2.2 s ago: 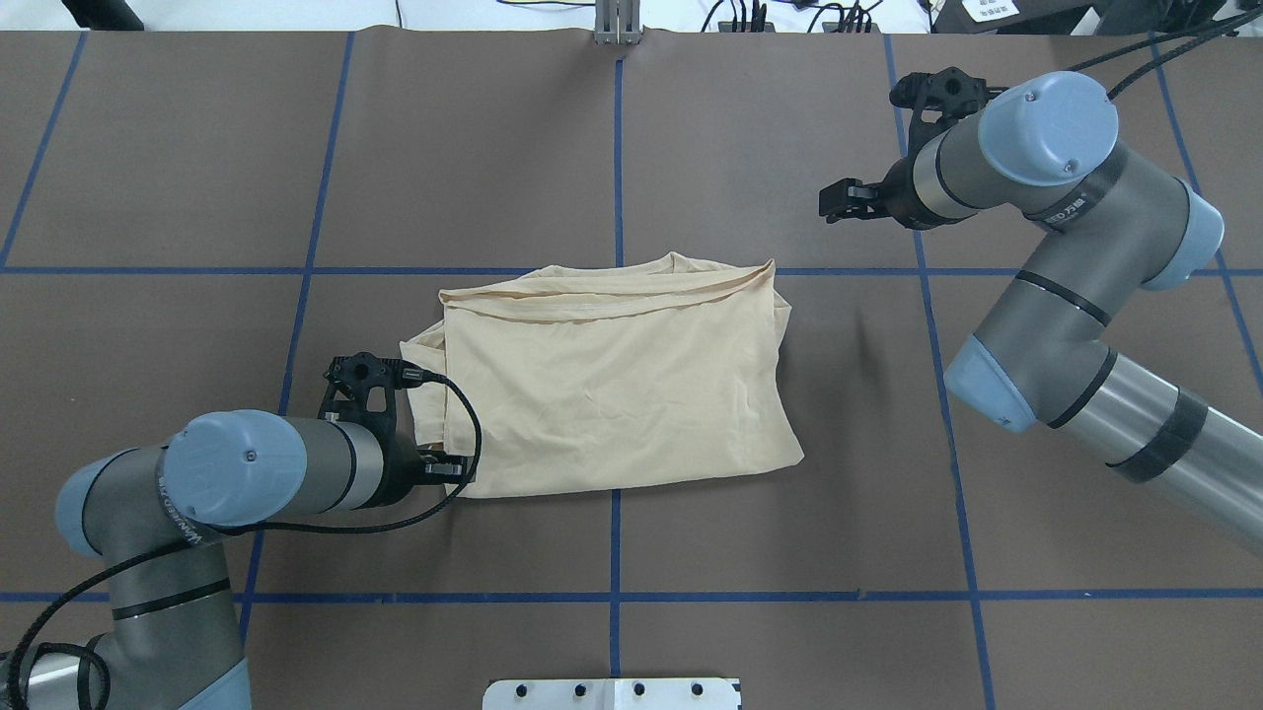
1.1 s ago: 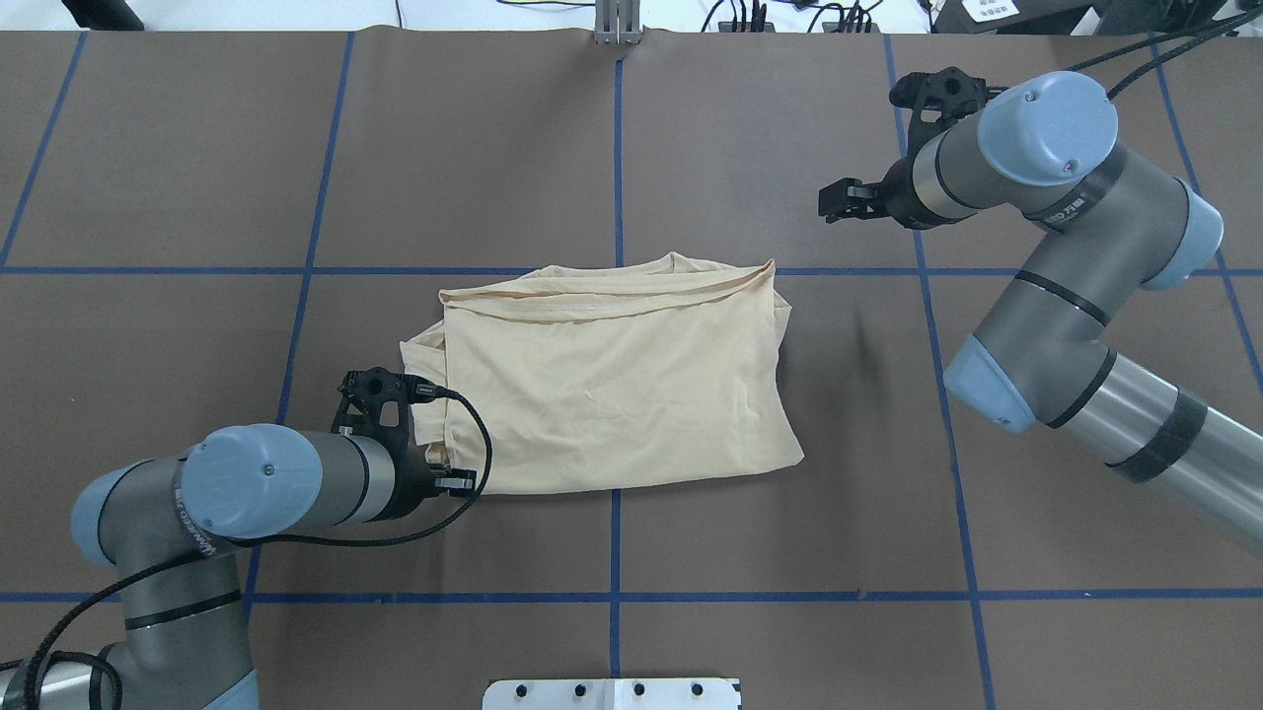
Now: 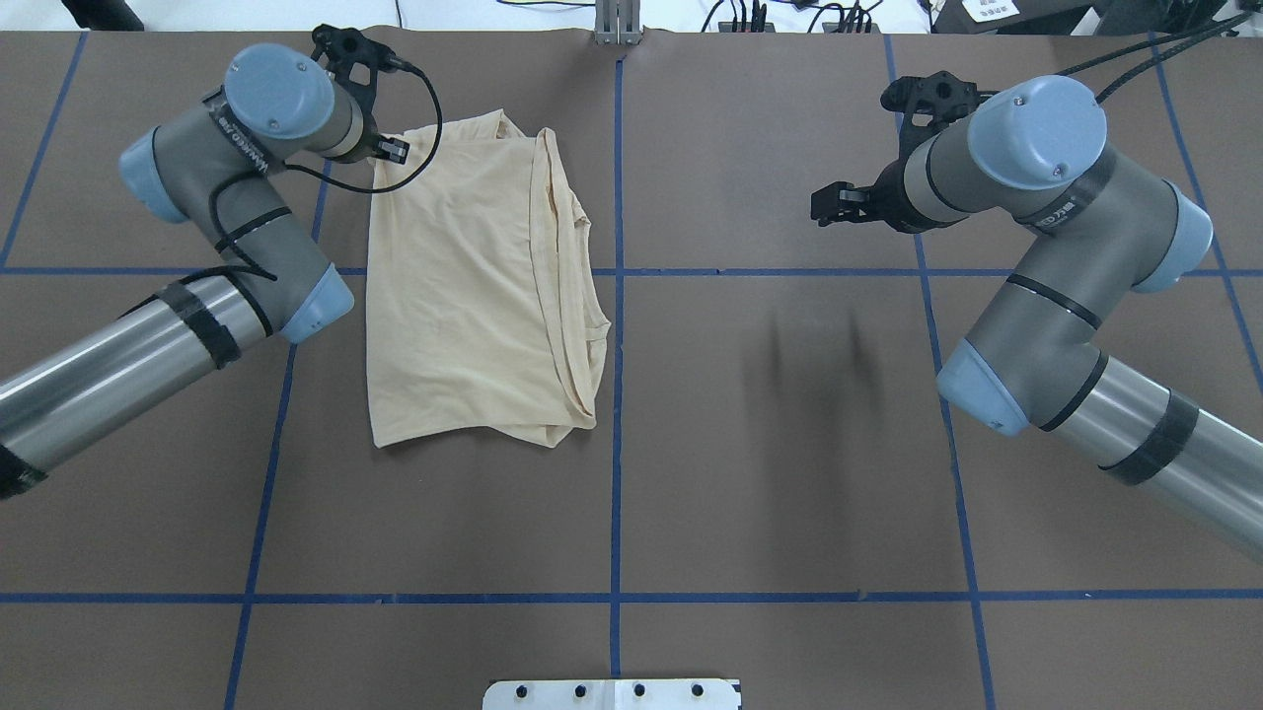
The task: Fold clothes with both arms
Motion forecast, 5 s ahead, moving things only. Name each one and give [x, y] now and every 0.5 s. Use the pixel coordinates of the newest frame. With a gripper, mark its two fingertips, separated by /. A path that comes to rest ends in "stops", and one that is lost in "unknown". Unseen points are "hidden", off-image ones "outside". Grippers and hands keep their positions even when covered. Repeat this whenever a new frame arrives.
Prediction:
cream shirt: [480, 286] [469, 271] [468, 270] [468, 270] [468, 270] [468, 270] [468, 270] [482, 280] [537, 320] [564, 343] [564, 343]
robot's left gripper: [374, 147]/[375, 147] [345, 102]/[383, 120] [316, 102]/[380, 131] [320, 106]/[384, 136] stops
robot's right gripper: [821, 219]/[892, 224] [782, 220]/[852, 230] [633, 234]/[703, 260] [571, 285]/[619, 307] [581, 318]/[603, 326] [578, 320]/[598, 327] [578, 321]/[592, 326] [595, 328]/[596, 328] [679, 389]/[680, 390] [683, 400]/[704, 405] [628, 348]/[698, 359]

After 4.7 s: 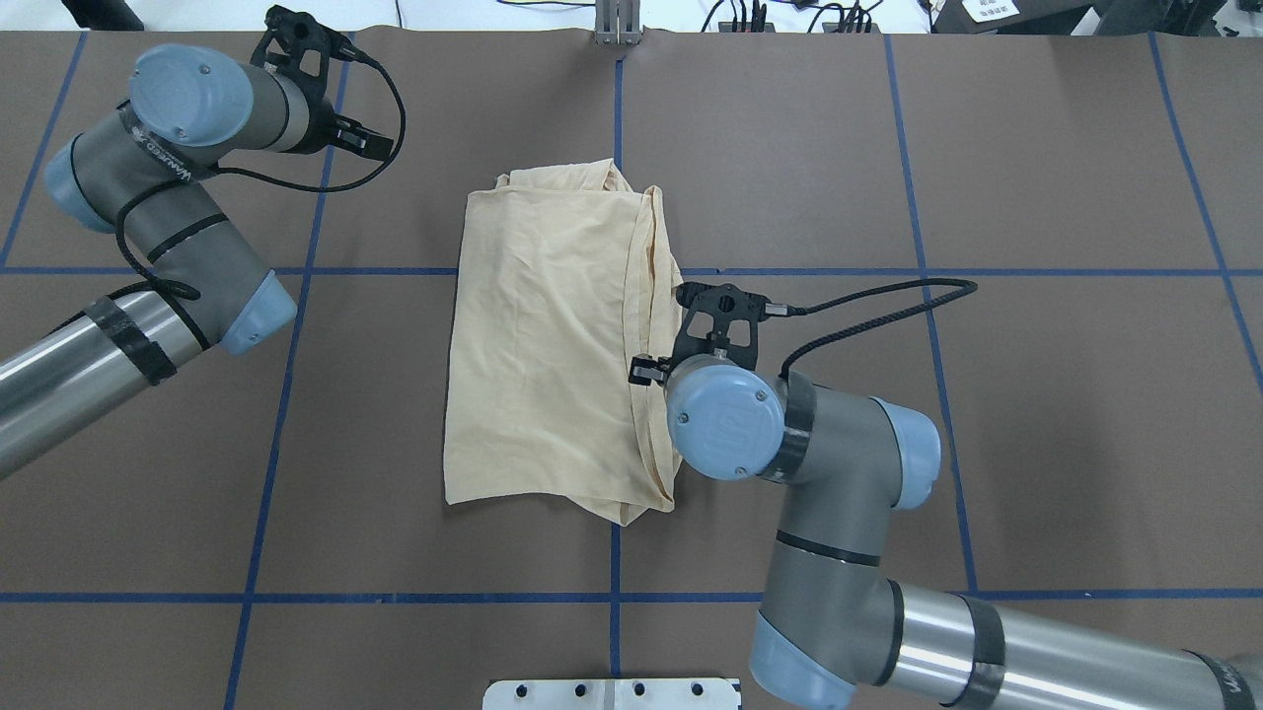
robot's right gripper: [663, 369]/[711, 378] [616, 352]/[688, 361] [624, 363]/[693, 366] [624, 366]/[693, 366] [641, 366]/[709, 362] [700, 367]/[772, 358] [666, 356]/[743, 348] [592, 384]/[661, 376] [618, 425]/[644, 420] [632, 453]/[642, 451] [641, 467]/[653, 465]

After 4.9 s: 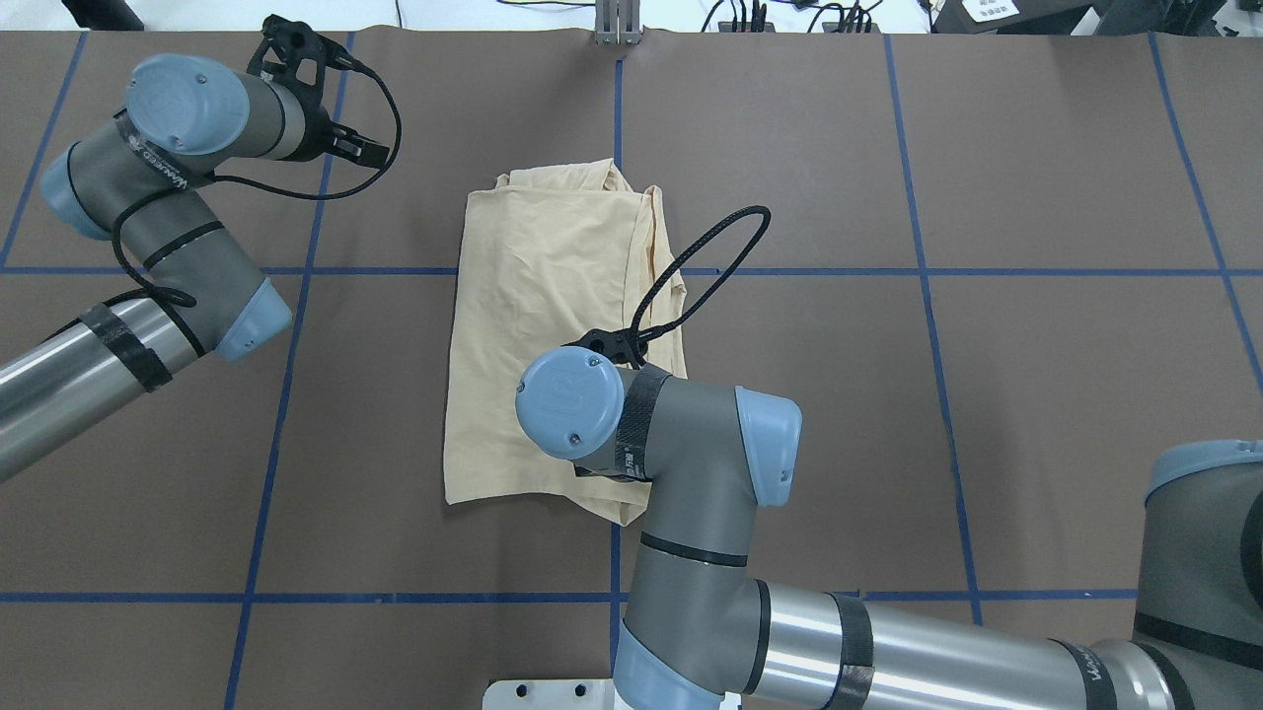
cream shirt: [566, 345] [566, 345] [567, 345] [577, 347] [600, 353] stops
robot's left gripper: [314, 121]/[378, 151] [314, 121]/[378, 151] [314, 121]/[379, 150] [320, 127]/[383, 156] [321, 129]/[383, 159] [333, 135]/[395, 165] [315, 184]/[383, 204] [374, 340]/[448, 339] [442, 486]/[511, 469] [475, 527]/[516, 516] [485, 525]/[521, 515]
robot's right gripper: [641, 465]/[651, 462] [640, 477]/[655, 473] [657, 475]/[659, 475] [709, 470]/[709, 470] [742, 491]/[743, 490] [722, 412]/[766, 409] [802, 313]/[886, 307] [934, 312]/[1012, 310] [964, 305]/[1044, 306] stops

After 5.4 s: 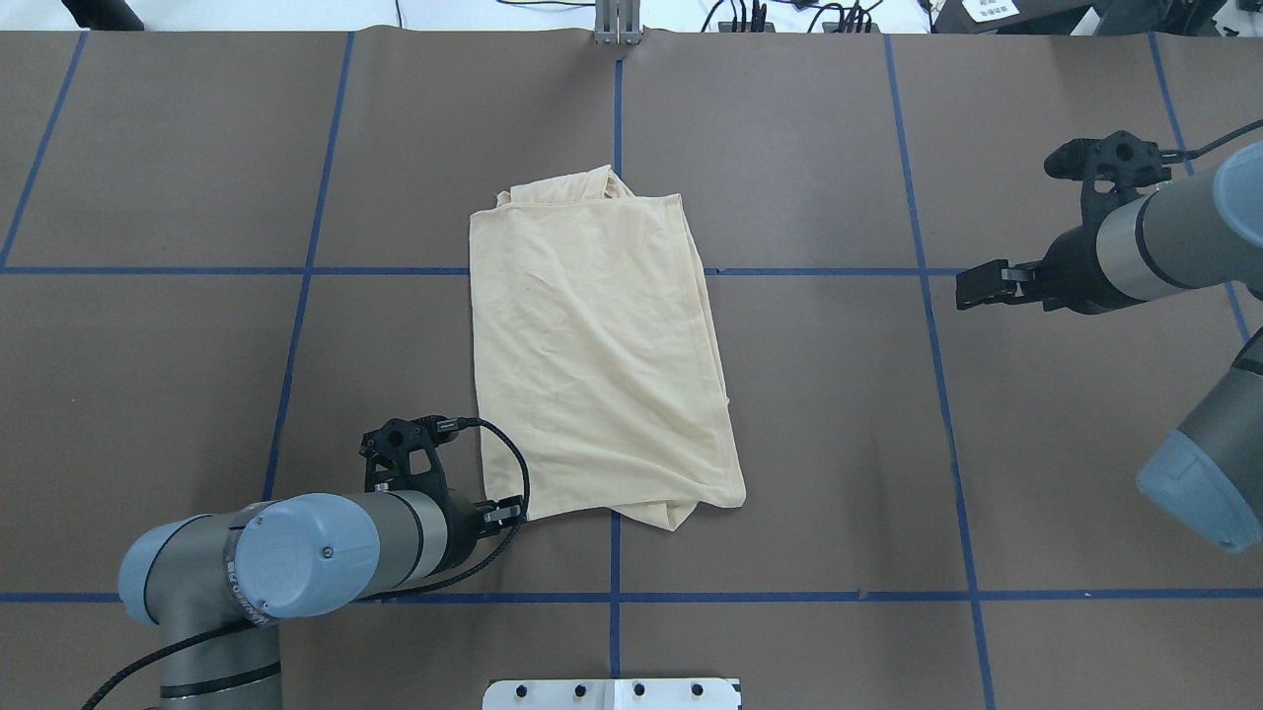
robot's left gripper: [483, 520]/[520, 511] [483, 518]/[519, 510] [498, 515]/[527, 509] [512, 499]/[513, 499] [512, 492]/[513, 492] stops
robot's right gripper: [959, 302]/[1038, 302] [959, 302]/[1038, 303] [958, 301]/[1038, 302] [944, 296]/[1024, 300] [795, 333]/[868, 360] [676, 391]/[742, 428] [670, 420]/[722, 453] [673, 432]/[720, 463] [668, 436]/[702, 458] [666, 436]/[699, 457] [665, 438]/[683, 450]

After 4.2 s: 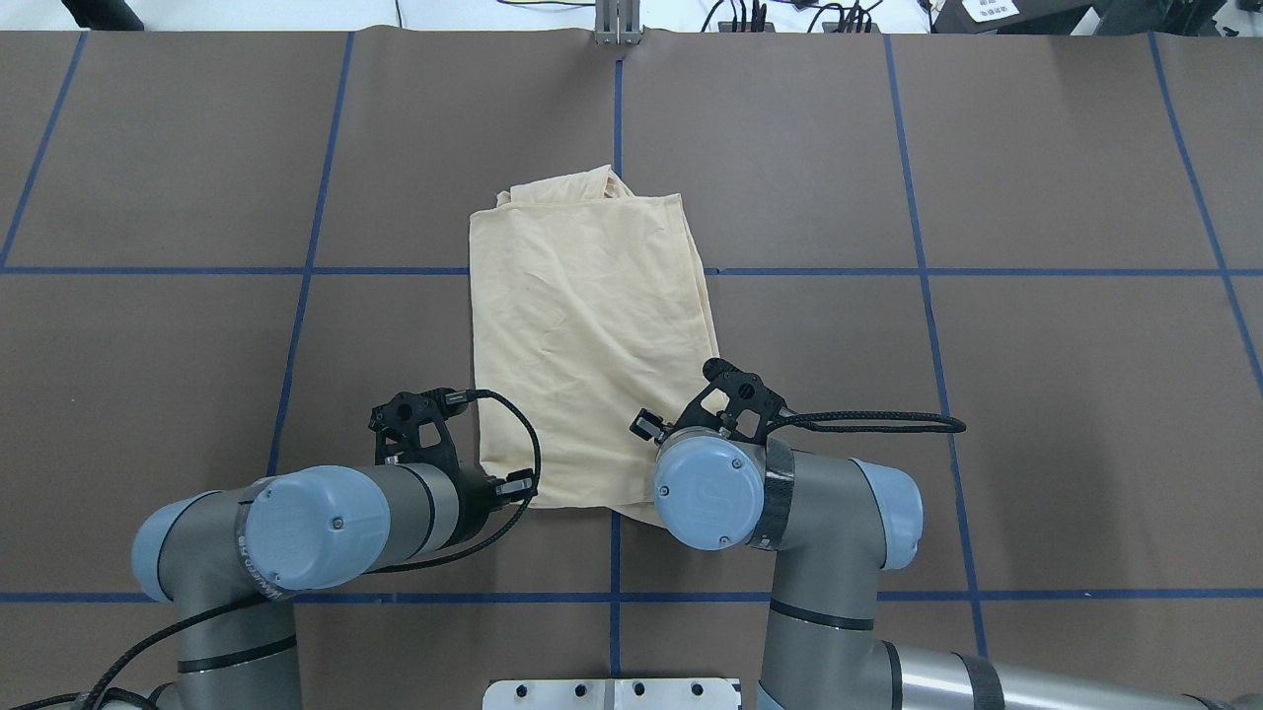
cream shirt: [600, 353] [600, 353] [600, 353] [600, 353] [600, 353] [600, 353] [600, 353] [600, 353] [600, 353] [612, 377] [629, 408]
robot's left gripper: [514, 489]/[515, 489] [513, 489]/[515, 488] [513, 488]/[515, 488] [512, 488]/[514, 487] [513, 488]/[515, 488] [514, 489]/[516, 489] [514, 489]/[516, 488] [515, 488]/[517, 488] [517, 487]/[518, 487] [516, 489]/[518, 488] [495, 510]/[497, 510]
robot's right gripper: [668, 436]/[702, 458] [662, 435]/[694, 456] [673, 443]/[675, 445] [689, 425]/[690, 425] [677, 399]/[732, 419] [680, 400]/[741, 423] [688, 403]/[735, 421] [691, 405]/[730, 419] [707, 409]/[710, 411] [705, 419]/[708, 420] [730, 475]/[733, 477]

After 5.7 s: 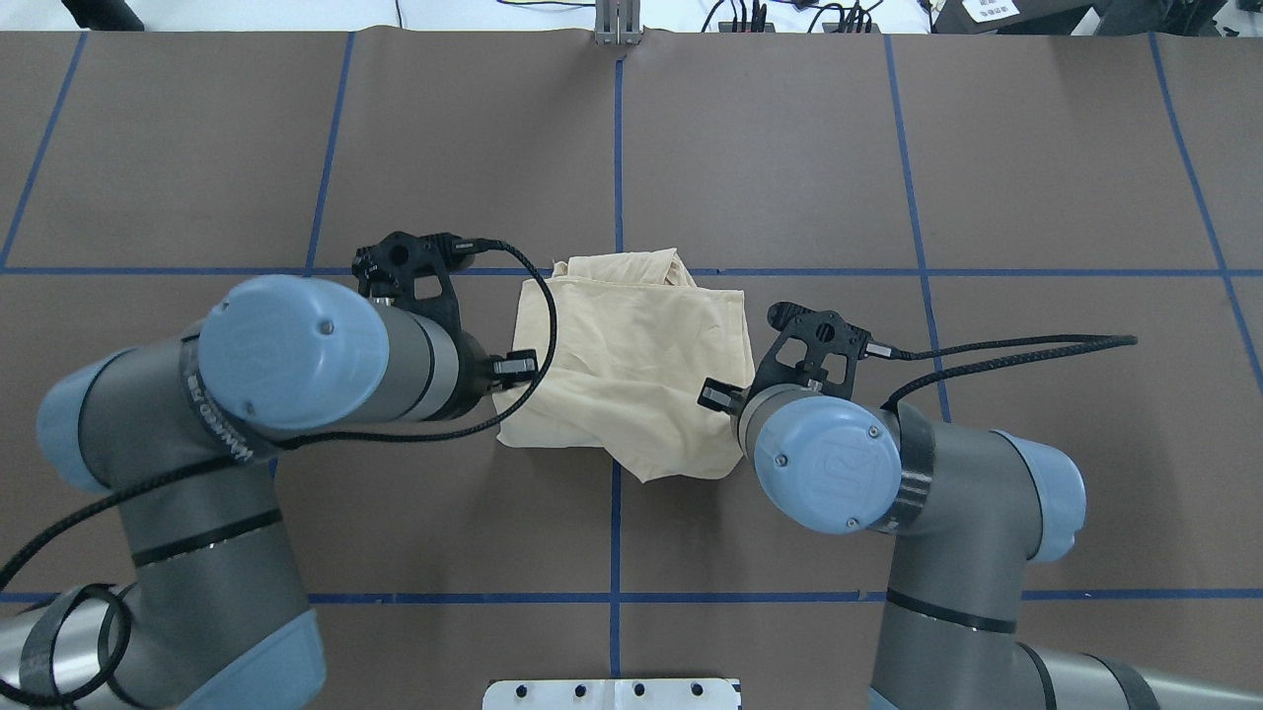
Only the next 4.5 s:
cream shirt: [628, 363] [624, 341] [625, 333] stops
robot's left gripper: [500, 383]/[502, 382] [510, 278]/[512, 278] [521, 238]/[524, 238] [451, 188]/[500, 198] [353, 155]/[421, 181] [344, 153]/[413, 180] [342, 152]/[411, 179] [341, 152]/[410, 179] [339, 154]/[408, 180] [282, 175]/[352, 205]
robot's right gripper: [748, 405]/[751, 406] [734, 330]/[737, 331] [718, 293]/[721, 294] [668, 253]/[716, 270] [587, 306]/[656, 332] [597, 358]/[628, 371] [626, 336]/[635, 340] [665, 241]/[667, 241] [625, 162]/[671, 169] [682, 141]/[757, 152]

